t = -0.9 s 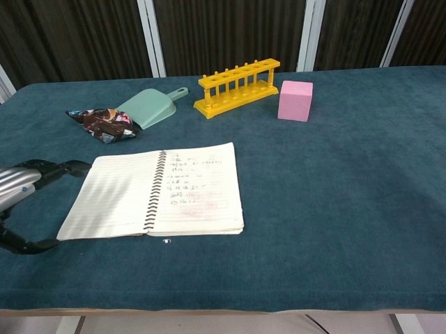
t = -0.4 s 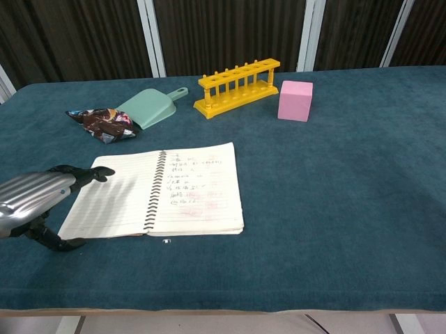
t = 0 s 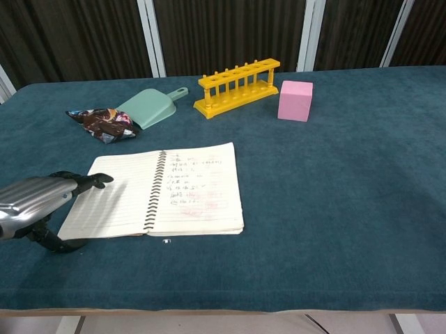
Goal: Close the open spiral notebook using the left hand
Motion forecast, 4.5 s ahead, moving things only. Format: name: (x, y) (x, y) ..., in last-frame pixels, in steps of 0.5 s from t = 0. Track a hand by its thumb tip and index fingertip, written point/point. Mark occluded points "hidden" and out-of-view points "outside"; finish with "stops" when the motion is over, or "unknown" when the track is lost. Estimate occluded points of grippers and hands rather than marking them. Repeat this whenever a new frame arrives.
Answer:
spiral notebook with brown cover: (156, 193) (160, 189) (162, 186) (177, 178) (197, 175) (217, 188) (222, 185) (222, 185) (222, 188) (222, 189)
five-fingered robot hand: (86, 241)/(113, 180) (93, 231)/(116, 184) (95, 205)/(117, 171) (105, 169)/(121, 151) (131, 145)/(143, 137) (187, 142)/(211, 125) (220, 153)/(263, 86) (100, 134)/(125, 97) (152, 167)/(181, 146) (183, 187)/(215, 175)

